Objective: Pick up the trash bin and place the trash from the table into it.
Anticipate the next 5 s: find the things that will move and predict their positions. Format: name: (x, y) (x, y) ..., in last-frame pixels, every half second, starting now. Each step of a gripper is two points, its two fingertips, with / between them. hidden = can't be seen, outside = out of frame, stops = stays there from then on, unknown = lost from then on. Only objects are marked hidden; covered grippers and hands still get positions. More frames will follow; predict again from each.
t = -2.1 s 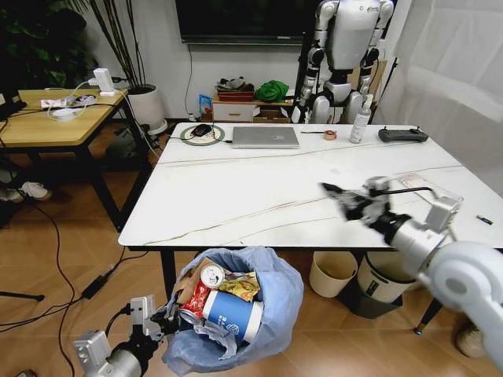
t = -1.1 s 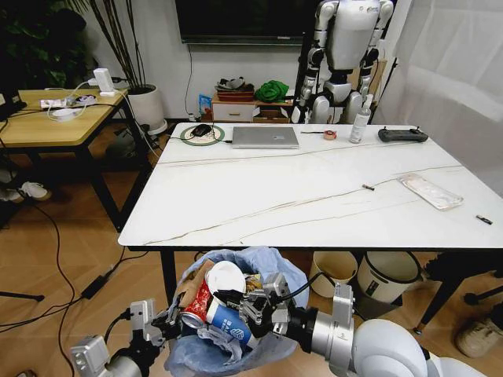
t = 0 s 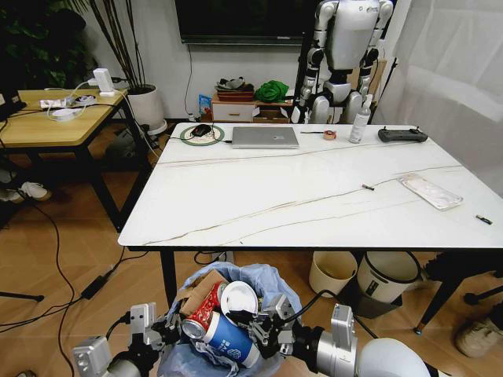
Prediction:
trash bin with blue liner: (231, 325) (232, 321) (234, 320) (234, 319) (235, 318) (236, 316) (237, 316) stops
white round cup lid: (240, 302) (240, 295) (240, 294) (239, 292) (240, 291) (239, 288) (240, 289) (241, 290) stops
small black battery: (484, 219) (484, 219) (484, 219) (484, 219) (484, 219) (484, 219) (483, 219) (483, 219) (466, 219) (449, 219) (429, 219)
small black battery: (368, 187) (368, 187) (368, 187) hidden hidden (368, 187) (368, 187) (367, 187) (353, 187) (337, 187) (319, 187)
pale pink phone case: (431, 191) (431, 191) (431, 191) (431, 191) (431, 191) (431, 191) (430, 191) (429, 191) (415, 191) (399, 191) (381, 191)
robot's right gripper: (231, 316)/(231, 316) (239, 301)/(228, 315) (259, 257)/(233, 284) (304, 204)/(276, 215) (372, 167)/(344, 165) (419, 186)/(388, 187) (455, 230)/(420, 225) (451, 232)/(418, 226) stops

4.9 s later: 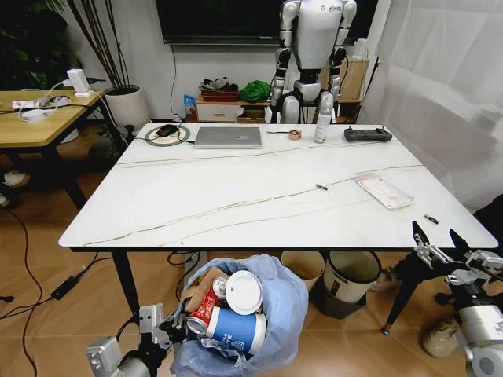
trash bin with blue liner: (240, 319) (240, 319) (237, 324) (230, 325) (226, 324) (227, 322) (227, 321) stops
white round cup lid: (244, 292) (244, 293) (240, 298) (235, 299) (231, 298) (231, 296) (231, 295) (232, 293) stops
small black battery: (431, 219) (413, 218) (394, 218) (393, 218) (393, 218) (393, 218) (392, 218) (392, 219) (369, 207) (303, 240) (228, 286)
small black battery: (321, 187) (306, 186) (288, 186) stops
pale pink phone case: (384, 191) (367, 191) (350, 190) stops
robot's left gripper: (192, 303)/(192, 303) (192, 304)/(192, 304) (188, 311)/(188, 311) (179, 315)/(180, 315) (177, 313)/(177, 313) (177, 311)/(177, 311) (178, 311)/(178, 311) (178, 310)/(179, 310) stops
robot's right gripper: (449, 232)/(418, 226) (446, 232)/(415, 226) (433, 225)/(404, 222) (420, 206)/(391, 206) (411, 214)/(384, 214) (409, 218)/(383, 219) (403, 222)/(389, 222) (394, 225)/(394, 225) (381, 212)/(381, 212) (272, 232)/(272, 232) (237, 292)/(237, 292)

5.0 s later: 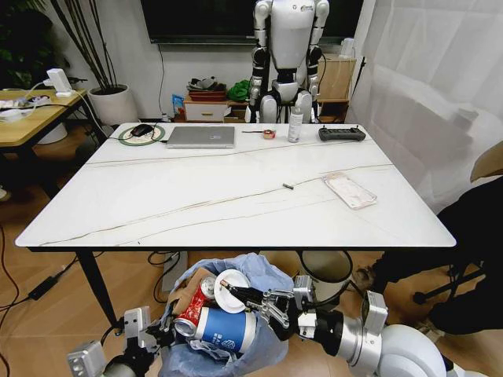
small black battery: (288, 186) (288, 186) (288, 186) (288, 186) (288, 186) (288, 186) (288, 186) (289, 187) (248, 213) (211, 256) hidden
robot's right gripper: (237, 292)/(237, 292) (244, 286)/(238, 297) (290, 195)/(269, 204) (304, 175)/(282, 182) (304, 188)/(284, 194) (300, 188)/(280, 195) (297, 189)/(287, 193) (293, 193)/(293, 193) (259, 188)/(259, 188) (210, 280)/(209, 280) (217, 272)/(210, 282)

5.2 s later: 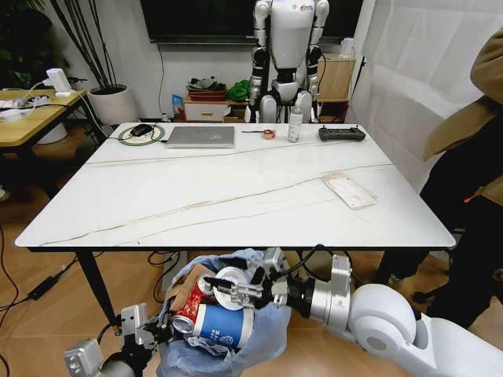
trash bin with blue liner: (226, 314) (227, 317) (228, 315) (227, 314) (227, 314) (227, 315) (227, 315) (227, 315) (227, 315) (222, 314) (215, 312)
white round cup lid: (232, 288) (233, 291) (233, 288) (233, 287) (233, 287) (233, 288) (233, 288) (233, 288) (232, 287) (229, 286) (222, 284)
pale pink phone case: (350, 190) (350, 190) (350, 190) (350, 190) (350, 190) (350, 189) (350, 189) (350, 187) (341, 177) (292, 186) (208, 240)
robot's right gripper: (223, 264)/(211, 280) (306, 187)/(281, 199) (361, 184)/(335, 198) (370, 189)/(345, 203) (377, 190)/(353, 203) (378, 188)/(353, 200) (378, 187)/(354, 198) (366, 188)/(356, 193) (357, 192)/(357, 192) (300, 177)/(300, 177) (226, 248)/(226, 248)

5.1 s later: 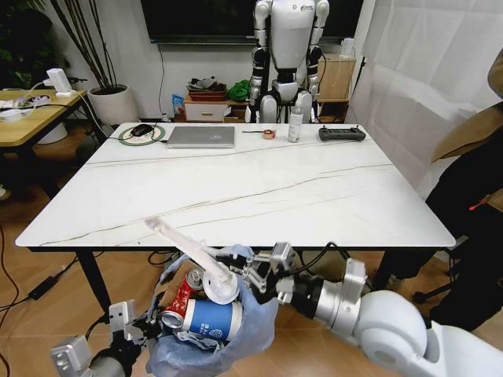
trash bin with blue liner: (213, 312) (213, 310) (210, 310) (211, 314) (208, 312) (202, 311) (201, 308) (201, 308) (201, 307) (200, 310) (200, 315)
white round cup lid: (221, 284) (220, 282) (218, 282) (219, 286) (214, 281) (210, 278) (208, 276) (207, 275) (208, 274) (208, 278) (209, 283)
pale pink phone case: (191, 251) (198, 253) (195, 255) (194, 262) (184, 272) (185, 275) (185, 276) (183, 283) (183, 286) (184, 290) (186, 294)
robot's left gripper: (166, 300)/(166, 300) (166, 299)/(166, 299) (163, 299)/(163, 299) (164, 307)/(165, 307) (160, 304)/(160, 304) (155, 302)/(155, 301) (152, 300)/(152, 299) (153, 299)/(153, 299) (153, 298)/(153, 298) (152, 300)/(152, 300) (150, 305)/(150, 305)
robot's right gripper: (222, 259)/(222, 259) (229, 258)/(229, 258) (228, 257)/(227, 257) (225, 268)/(225, 268) (214, 280)/(214, 280) (216, 281)/(216, 281) (214, 283)/(214, 283) (217, 283)/(212, 290) (224, 278)/(206, 306) (241, 273)/(216, 310) (296, 210)/(266, 225)

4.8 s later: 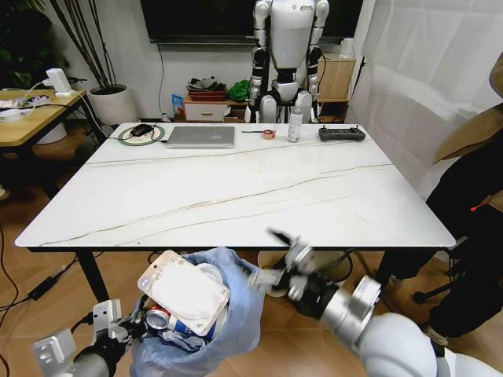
trash bin with blue liner: (199, 313) (202, 316) (204, 318) (204, 318) (201, 319) (199, 319) (196, 321) (193, 323) (190, 325) stops
white round cup lid: (207, 281) (212, 285) (216, 287) (215, 288) (212, 289) (208, 290) (205, 292) (202, 295) (199, 298) (196, 300) (195, 299)
pale pink phone case: (184, 293) (190, 295) (194, 297) (193, 297) (190, 298) (187, 300) (184, 302) (182, 305) (179, 308) stops
robot's left gripper: (151, 303)/(151, 303) (153, 304)/(153, 303) (160, 300)/(161, 300) (153, 302)/(153, 302) (155, 307)/(156, 307) (154, 308)/(154, 308) (152, 310)/(152, 310) (149, 311)/(150, 311) (148, 318)/(148, 318) stops
robot's right gripper: (263, 238)/(233, 264) (372, 210)/(339, 214) (410, 260)/(372, 263) stops

